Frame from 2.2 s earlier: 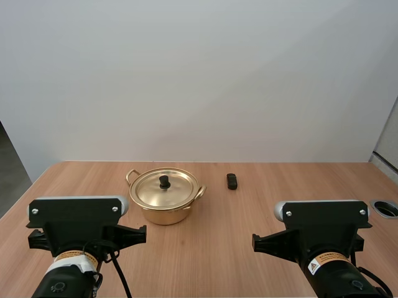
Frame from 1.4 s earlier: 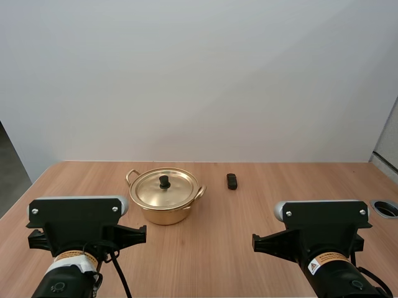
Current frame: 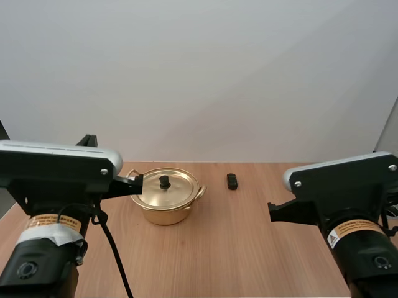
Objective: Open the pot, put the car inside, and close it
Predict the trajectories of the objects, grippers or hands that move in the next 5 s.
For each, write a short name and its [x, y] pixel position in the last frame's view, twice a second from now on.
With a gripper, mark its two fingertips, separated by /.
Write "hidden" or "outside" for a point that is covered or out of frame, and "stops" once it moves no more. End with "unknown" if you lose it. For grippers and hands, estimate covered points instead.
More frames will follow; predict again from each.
gold pot lid with black knob: [164, 188] [164, 188] [164, 188] [164, 188] [164, 189] [162, 124] [151, 53] [148, 36] [151, 38] [148, 37] [146, 38]
small black toy car: [232, 181] [232, 181] [232, 181] [232, 181] [232, 181] [232, 181] [232, 181] [232, 181] [221, 178] [194, 171] [173, 171]
robot's left gripper: [89, 139]/[89, 139] [94, 86]/[94, 86] [140, 123]/[163, 135] [152, 150]/[172, 157] [160, 185]/[169, 188] [163, 126]/[172, 127] [134, 18]/[148, 19] [135, 19]/[149, 19] [141, 24]/[154, 24] [141, 25]/[155, 25] [131, 18]/[145, 18]
robot's right gripper: [314, 170]/[314, 170] [318, 148]/[318, 148] [281, 168]/[281, 168] [270, 165]/[270, 165] [274, 164]/[274, 164] [262, 147]/[262, 147] [235, 130]/[260, 124] [227, 166]/[248, 162] [223, 185]/[241, 181] [226, 161]/[237, 159] [160, 186]/[170, 181]

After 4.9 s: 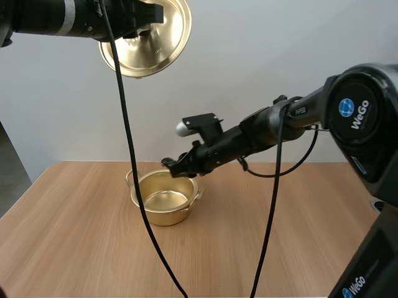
gold pot lid with black knob: [146, 36] [148, 44] [153, 128] [160, 179] [163, 187] stops
small black toy car: [172, 165] [180, 195] [170, 199] hidden hidden hidden hidden hidden hidden hidden hidden
robot's left gripper: [131, 19]/[145, 18] [134, 27]/[147, 27] [146, 124]/[156, 126] [160, 167]/[169, 170] [157, 173]/[175, 180] [129, 140]/[157, 147] [98, 165]/[134, 169] [79, 178]/[120, 179] [118, 208]/[153, 222] [123, 206]/[123, 207] [110, 214]/[110, 214]
robot's right gripper: [171, 171]/[181, 167] [167, 185]/[177, 178] [240, 149]/[240, 149] [260, 141]/[260, 141] [259, 141]/[259, 141] [261, 133]/[261, 133] [270, 132]/[270, 132] [306, 202]/[306, 202] [277, 211]/[277, 211] [284, 192]/[284, 192] [266, 211]/[266, 211]

